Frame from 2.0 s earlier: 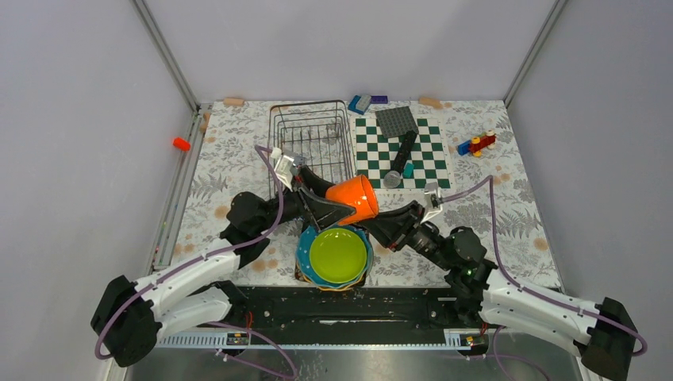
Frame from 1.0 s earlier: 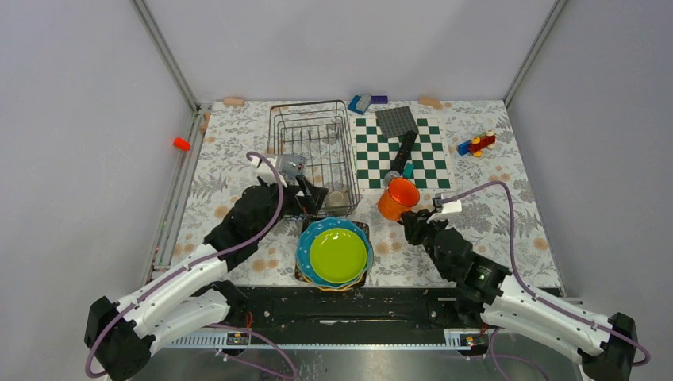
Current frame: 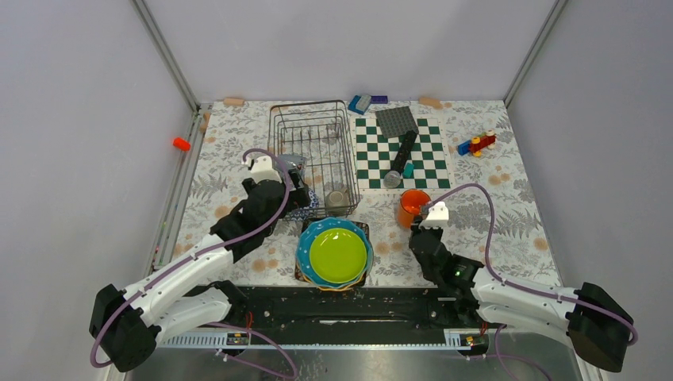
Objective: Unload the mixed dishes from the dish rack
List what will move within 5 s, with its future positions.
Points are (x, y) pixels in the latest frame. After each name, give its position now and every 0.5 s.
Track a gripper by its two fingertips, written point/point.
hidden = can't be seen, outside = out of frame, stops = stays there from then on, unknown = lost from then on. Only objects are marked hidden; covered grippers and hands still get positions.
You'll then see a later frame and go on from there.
orange mug: (413, 208) (390, 213) stops
grey-blue mug: (292, 166) (292, 166) (292, 166) (292, 166) (292, 166) (292, 166) hidden hidden hidden (340, 154) (368, 192)
robot's left gripper: (275, 191)/(306, 185) (275, 191)/(305, 185) (275, 190)/(305, 182) (274, 176)/(297, 158) (278, 176)/(295, 152) (279, 171)/(291, 146) (282, 174)/(294, 153) (284, 173)/(294, 155) (288, 161)/(301, 144) (332, 158)/(347, 157) (368, 187)/(368, 214)
robot's right gripper: (414, 221)/(419, 221) (394, 227)/(398, 226) (381, 229)/(405, 226) (392, 224)/(418, 224) (395, 225)/(422, 225) (401, 223)/(428, 225) (405, 222)/(432, 226) (406, 222)/(433, 226) (407, 221)/(433, 224) (402, 223)/(427, 225) (408, 219)/(434, 223)

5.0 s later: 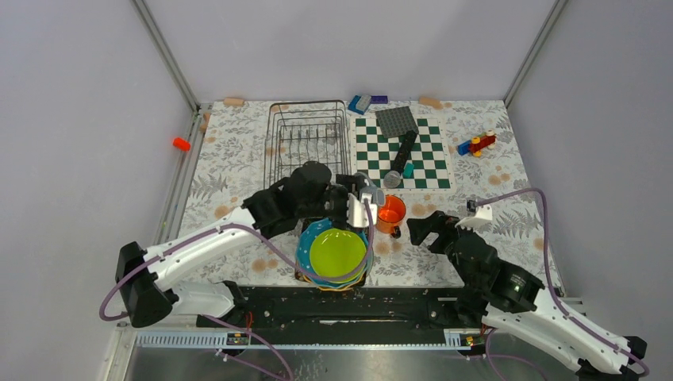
grey-blue mug: (371, 196) (361, 213) (360, 220) (358, 223) (358, 226) (358, 229) (359, 232) (386, 215) (415, 191) (427, 198) (424, 207)
robot's left gripper: (366, 186)/(365, 213) (362, 204)/(349, 219) (368, 221)/(351, 225) (372, 226)/(355, 226) (373, 236)/(354, 235) (372, 238)/(353, 236) (373, 240)/(353, 237) (390, 232)/(366, 239) (346, 119)/(369, 153) (307, 170)/(332, 169) (302, 182)/(326, 179)
robot's right gripper: (408, 219)/(435, 224) (394, 227)/(419, 225) (382, 229)/(403, 219) (373, 231)/(389, 222) (373, 229)/(382, 224) (369, 235)/(376, 229) (373, 233)/(374, 233) (398, 214)/(400, 214) (423, 196)/(426, 196) (430, 207)/(432, 207) (427, 214)/(429, 214)

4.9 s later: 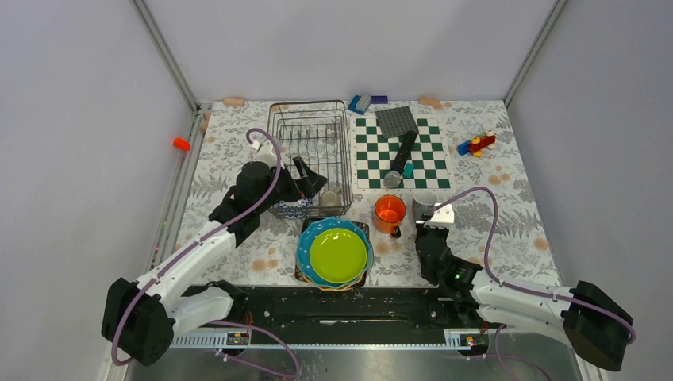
small beige cup: (330, 196) (330, 196) (330, 196) (330, 196) (330, 196) (330, 196) (330, 196) (330, 196) (330, 193) (329, 175) (339, 187)
robot's left gripper: (302, 182)/(326, 178) (301, 185)/(325, 181) (295, 187)/(320, 183) (283, 186)/(311, 180) (280, 188)/(310, 183) (302, 185)/(331, 187) (313, 193)/(339, 197) (317, 195)/(341, 200) (321, 197)/(339, 200) (318, 170)/(338, 173) (329, 182)/(344, 190)
robot's right gripper: (427, 213)/(429, 214) (425, 218)/(428, 218) (416, 223)/(431, 226) (414, 221)/(441, 228) (418, 221)/(444, 228) (416, 223)/(443, 231) (416, 223)/(443, 231) (416, 224)/(443, 231) (416, 223)/(443, 230) (413, 220)/(439, 227) (394, 221)/(416, 220)

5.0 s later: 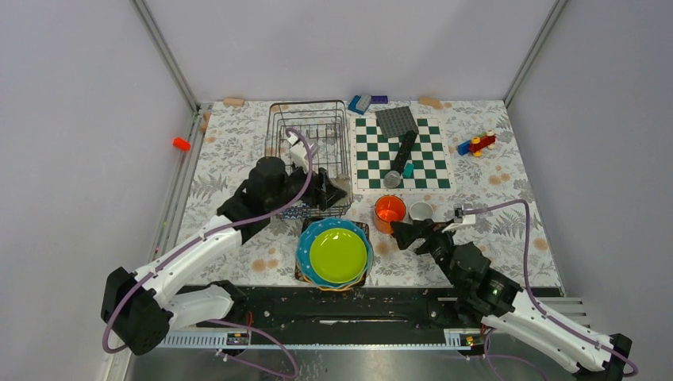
small beige cup: (340, 188) (352, 203) (363, 209) (376, 213) (391, 224) (419, 258) hidden hidden (406, 254) stops
robot's left gripper: (331, 182)/(346, 191) (352, 194)/(357, 212) (357, 200)/(358, 219) (358, 198)/(360, 228) (323, 186)/(341, 211) (282, 185)/(312, 190) (271, 188)/(302, 188) (269, 191)/(300, 188) (277, 189)/(308, 187) (278, 190)/(305, 183) (292, 193)/(317, 187)
robot's right gripper: (391, 221)/(413, 220) (363, 223)/(371, 216) (361, 218)/(362, 212) (358, 215)/(358, 215) (394, 222)/(394, 222) (418, 259)/(418, 259) (410, 257)/(410, 256) (394, 253)/(404, 252) (382, 245)/(411, 241) (358, 215)/(387, 209) (342, 206)/(372, 196)

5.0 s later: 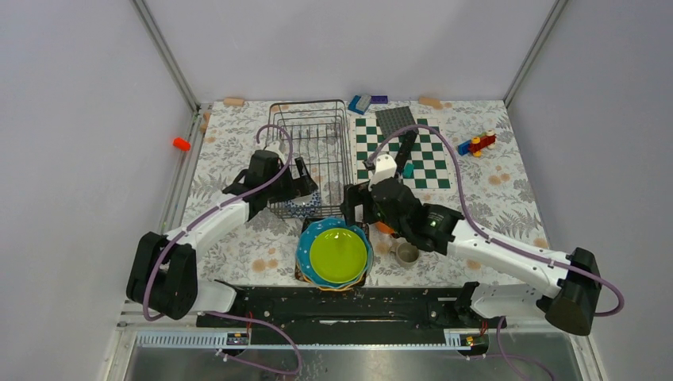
patterned bowl: (302, 200) (313, 196) (319, 195) (319, 195) (319, 195) (316, 193) (314, 194) (314, 195) (320, 195) (324, 195) (327, 195)
robot's left gripper: (292, 193)/(317, 187) (303, 189)/(326, 183) (280, 185)/(305, 174) (283, 189)/(307, 178) (287, 189)/(311, 178) (290, 191)/(314, 181) (291, 191)/(314, 181) (290, 190)/(313, 179) (290, 190)/(314, 179) (296, 192)/(319, 182) (305, 195)/(327, 184)
robot's right gripper: (342, 206)/(371, 196) (334, 196)/(359, 190) (318, 187)/(338, 183) (316, 187)/(331, 185) (323, 189)/(333, 188) (331, 194)/(336, 194) (320, 184)/(330, 184) (317, 185)/(332, 184) (327, 185)/(332, 185) (335, 185)/(338, 185) (340, 185)/(342, 185)

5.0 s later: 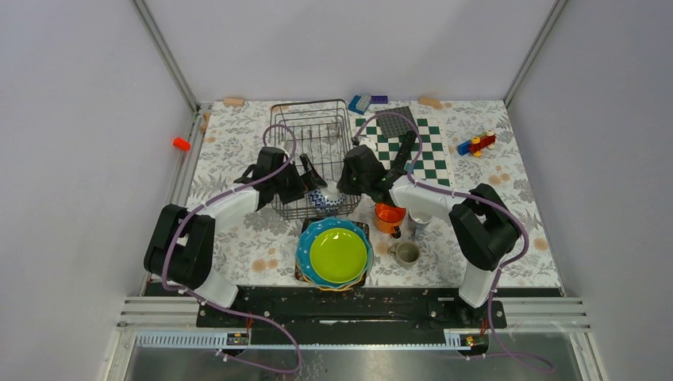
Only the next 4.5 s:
patterned bowl: (327, 195) (330, 194) (333, 193) (333, 192) (324, 193) (288, 206) (251, 220) (241, 251) (247, 260) (254, 258)
robot's left gripper: (304, 195)/(326, 184) (319, 194)/(336, 181) (327, 191)/(338, 179) (337, 180)/(338, 178) (337, 179)/(337, 177) (329, 164)/(330, 164) (263, 184)/(265, 183) (251, 236)/(253, 235) (261, 255)/(264, 254) (259, 253)/(285, 243)
robot's right gripper: (339, 185)/(342, 185) (343, 185)/(345, 185) (346, 184)/(350, 184) (346, 178)/(349, 179) (341, 177)/(351, 178) (342, 169)/(369, 173) (397, 186)/(424, 193) (421, 190)/(450, 200) (423, 190)/(452, 201) (425, 192)/(455, 202)

